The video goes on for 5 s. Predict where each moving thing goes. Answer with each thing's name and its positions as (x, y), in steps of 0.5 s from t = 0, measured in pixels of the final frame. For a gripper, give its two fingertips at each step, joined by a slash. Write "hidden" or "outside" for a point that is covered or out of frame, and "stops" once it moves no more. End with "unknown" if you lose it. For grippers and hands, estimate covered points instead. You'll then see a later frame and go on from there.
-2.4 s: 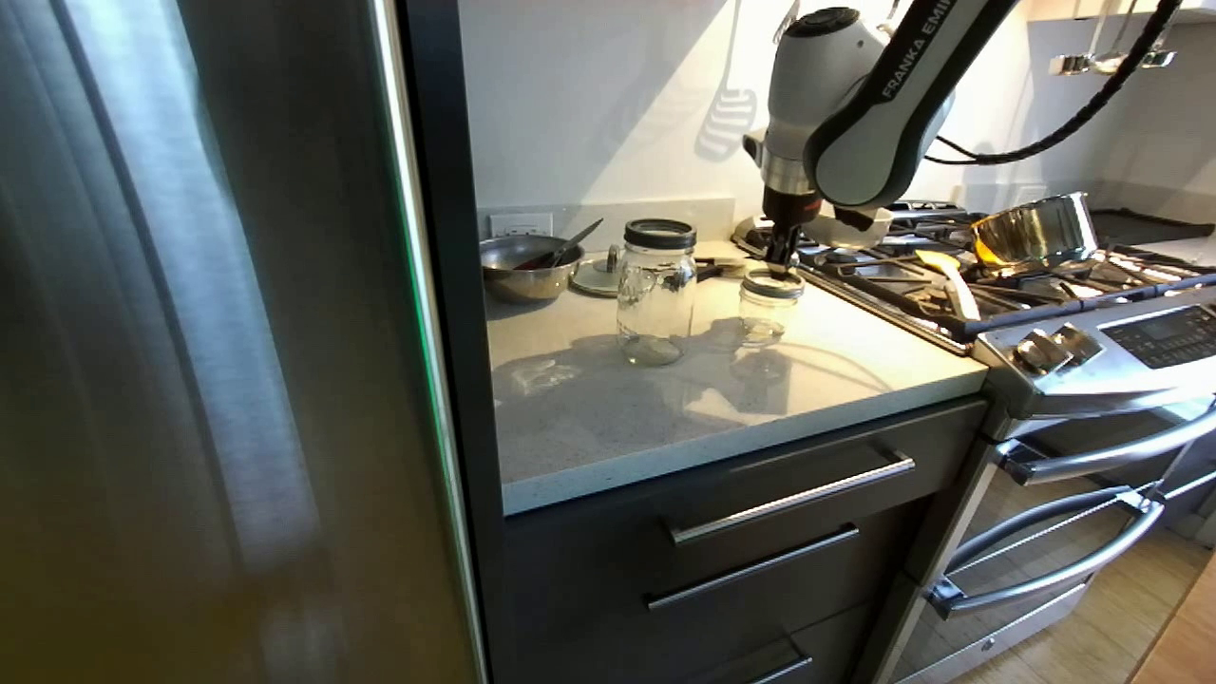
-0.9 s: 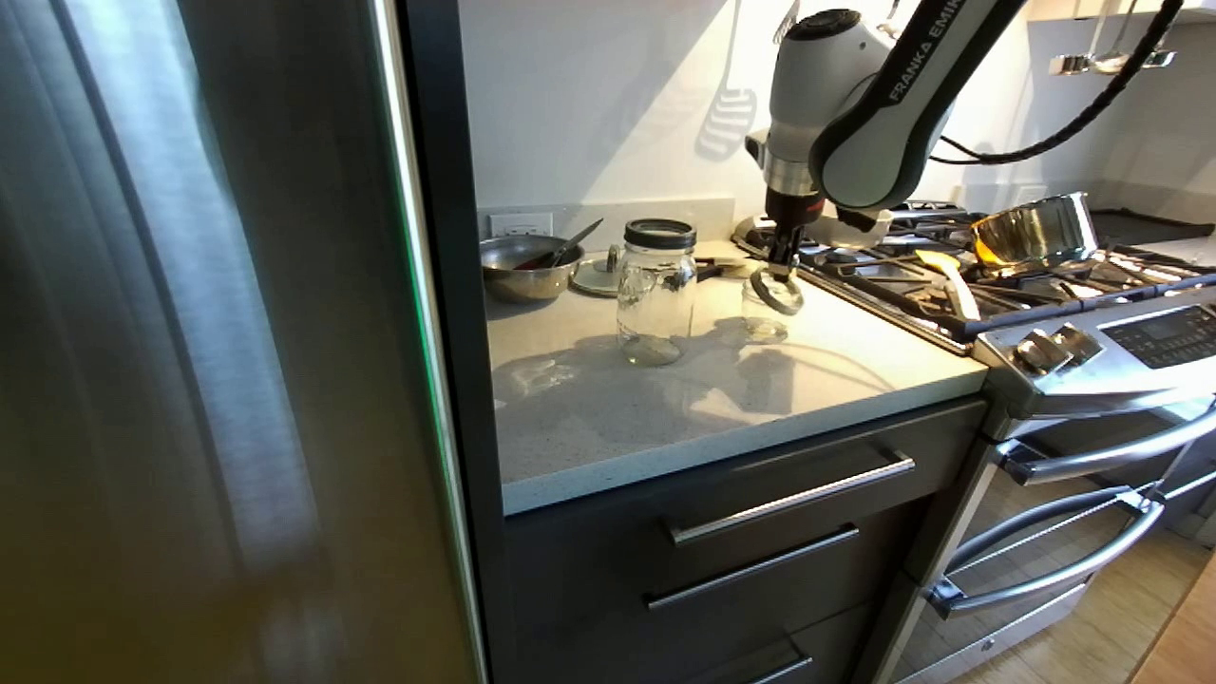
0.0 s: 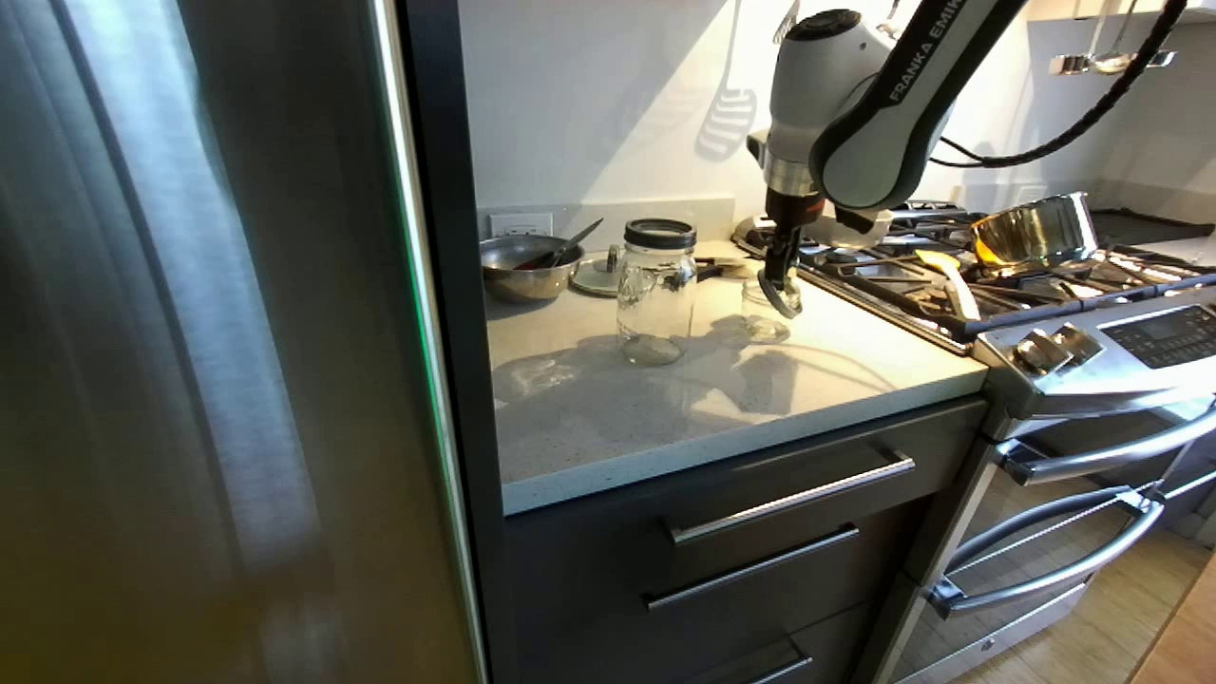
gripper: (787, 260)/(775, 288) (785, 248)/(768, 286) (779, 243)/(760, 280) (776, 243)/(757, 281) (781, 244)/(760, 281) stops

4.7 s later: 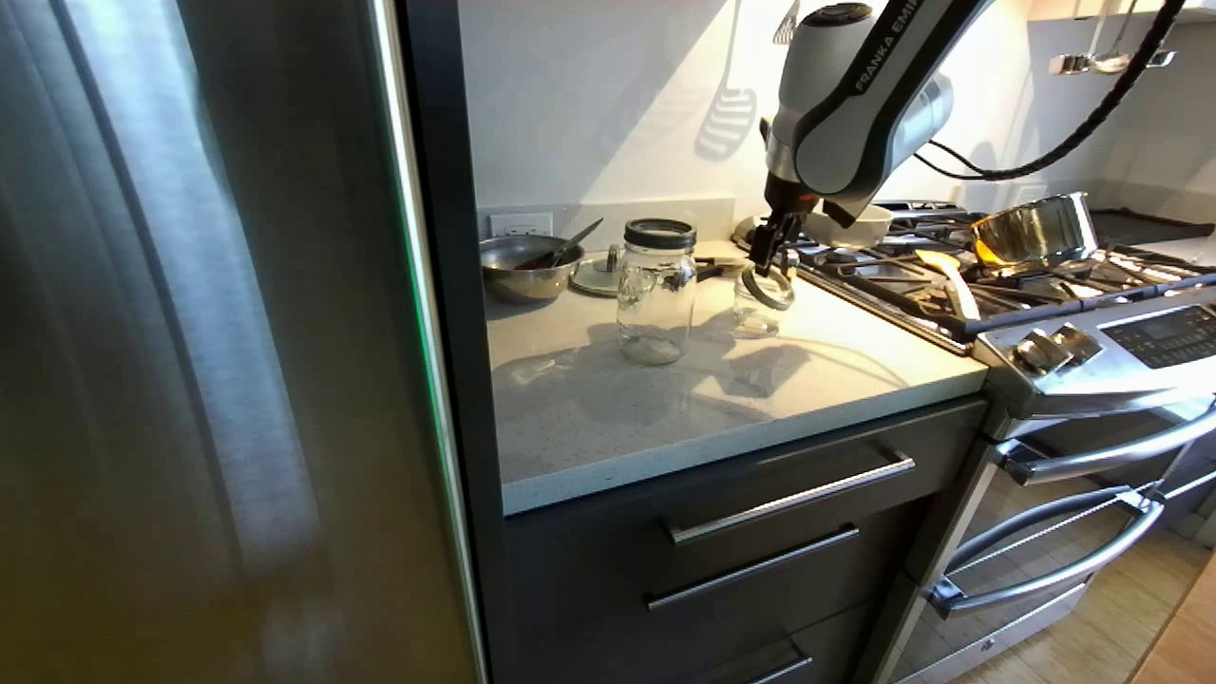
gripper: (787, 243)/(762, 275) (785, 236)/(758, 267) (776, 230)/(748, 261) (765, 238)/(736, 267) (767, 237)/(738, 265) (768, 227)/(739, 255) (764, 232)/(736, 260) (768, 232)/(742, 260) (778, 221)/(752, 248) (797, 199)/(774, 218) (813, 148)/(789, 160)

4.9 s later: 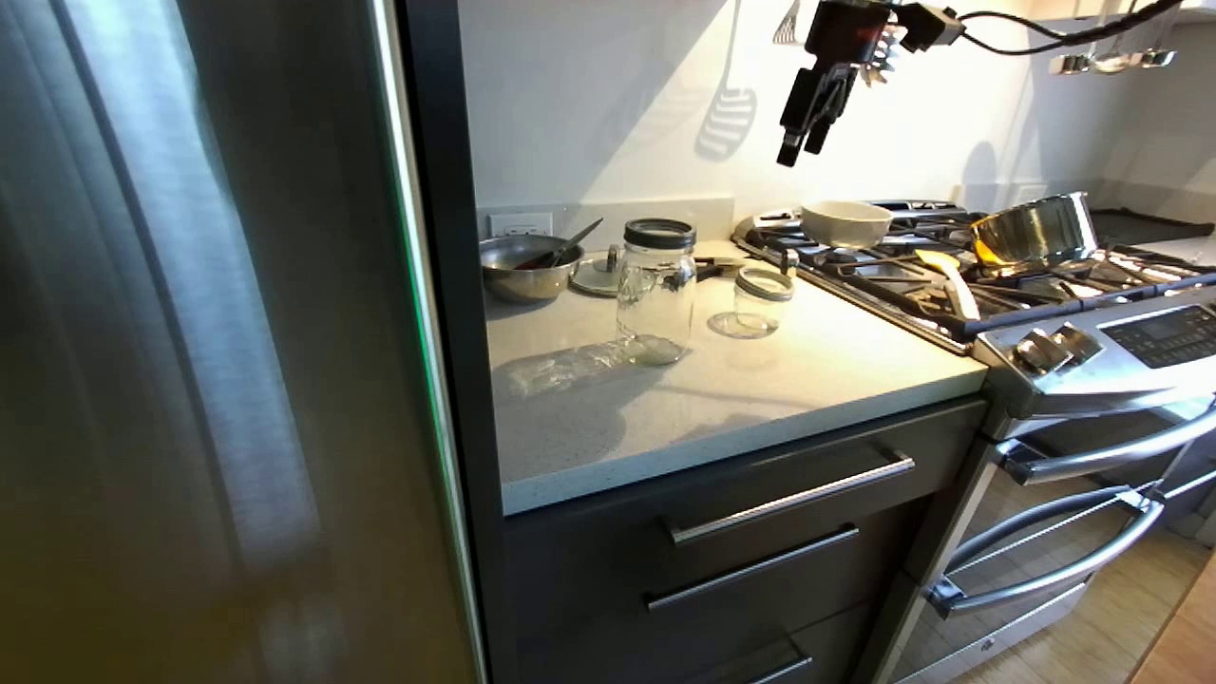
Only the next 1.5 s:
gripper: (811, 155)/(787, 167) (837, 111)/(805, 119) (848, 86)/(809, 95) (849, 84)/(810, 93)

